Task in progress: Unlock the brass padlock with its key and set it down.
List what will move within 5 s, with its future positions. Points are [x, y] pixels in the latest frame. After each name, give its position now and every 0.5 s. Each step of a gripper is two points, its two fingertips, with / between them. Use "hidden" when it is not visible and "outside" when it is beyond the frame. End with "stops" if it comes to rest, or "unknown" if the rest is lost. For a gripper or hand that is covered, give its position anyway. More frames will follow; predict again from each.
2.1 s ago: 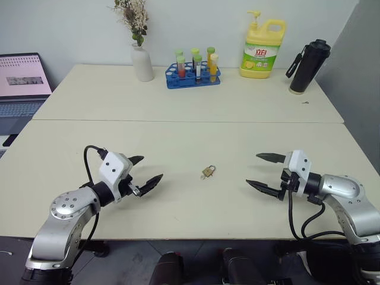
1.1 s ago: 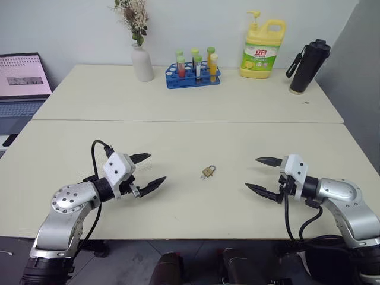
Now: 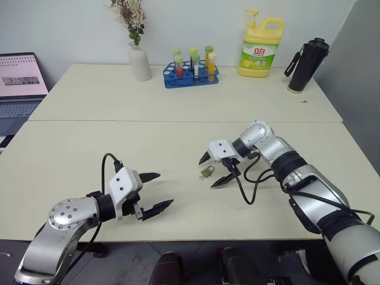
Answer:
brass padlock: [209, 171] [209, 171] [209, 171] [210, 170] [222, 166] [226, 172] [226, 172] [226, 172] [226, 172] [227, 173] [231, 159]
small metal key: [203, 176] [203, 176] [203, 176] [202, 173] [214, 167] [217, 171] [218, 170] [218, 170] [218, 170] [218, 172] [222, 159]
left gripper: [160, 175]/[174, 199] [158, 176]/[173, 201] [158, 176]/[173, 201] [161, 174]/[176, 199] [168, 172]/[181, 197] [173, 171]/[185, 197] [175, 169]/[187, 195] [178, 168]/[189, 194] [178, 168]/[189, 195] [178, 171]/[188, 198] [185, 156]/[194, 181]
right gripper: [199, 164]/[210, 187] [197, 167]/[211, 188] [201, 167]/[210, 181] [204, 169]/[208, 175] [218, 162]/[219, 171] [224, 165]/[221, 179] [229, 162]/[222, 184] [227, 163]/[219, 184] [223, 163]/[217, 180] [221, 168]/[219, 178] [226, 154]/[225, 163]

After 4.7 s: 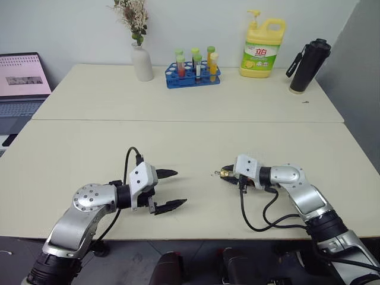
brass padlock: [227, 173] [234, 150] [229, 144] [223, 145] [222, 145] [222, 145] [223, 143] [225, 141] [226, 141] [224, 142] [222, 143]
small metal key: [218, 173] [225, 150] [220, 142] [214, 144] [212, 145] [212, 145] [214, 143] [215, 141] [215, 140] [213, 142] [210, 143]
left gripper: [178, 173]/[187, 199] [190, 145]/[199, 168] [204, 130]/[213, 152] [208, 131]/[215, 154] [210, 137]/[214, 152] [213, 143]/[214, 147] [215, 142]/[215, 144] [216, 139]/[216, 141] [209, 132]/[212, 143] [206, 132]/[212, 148] [211, 133]/[216, 150]
right gripper: [221, 169]/[220, 177] [228, 144]/[228, 154] [224, 138]/[223, 146] [218, 139]/[217, 147] [217, 139]/[215, 147] [217, 139]/[215, 148] [218, 137]/[216, 146] [219, 134]/[218, 145] [219, 134]/[218, 144] [217, 136]/[216, 146] [215, 137]/[215, 149]

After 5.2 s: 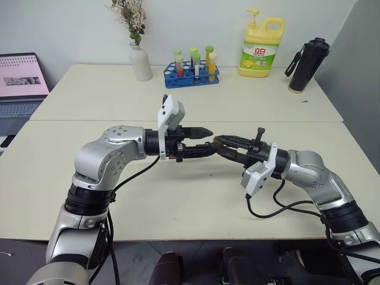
brass padlock: [221, 143] [221, 143] [222, 143] [221, 147] [220, 150] [219, 153] [218, 155] [217, 157] [216, 158] [217, 157] [211, 161]
left gripper: [213, 133]/[218, 150] [216, 141]/[218, 148] [216, 142]/[220, 147] [215, 145]/[219, 151] [215, 148]/[218, 154] [214, 150]/[217, 157] [213, 152]/[216, 159] [212, 153]/[215, 160] [212, 154]/[215, 161] [212, 153]/[215, 160] [208, 157]/[210, 164]
right gripper: [214, 138]/[214, 150] [214, 138]/[216, 151] [219, 131]/[216, 154] [222, 136]/[220, 152] [224, 142]/[224, 149] [225, 150]/[226, 152] [225, 155]/[225, 158] [225, 160]/[225, 163] [224, 162]/[224, 165] [224, 163]/[224, 167] [239, 151]/[237, 175]

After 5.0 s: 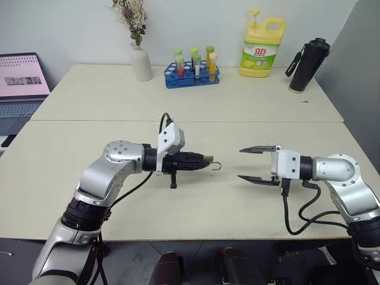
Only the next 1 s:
brass padlock: [211, 161] [216, 163] [221, 170]
left gripper: [208, 157]/[210, 164] [213, 161]/[216, 166] [218, 167]/[221, 172]
right gripper: [239, 151]/[237, 175] [241, 162]/[240, 194] [242, 163]/[239, 192]

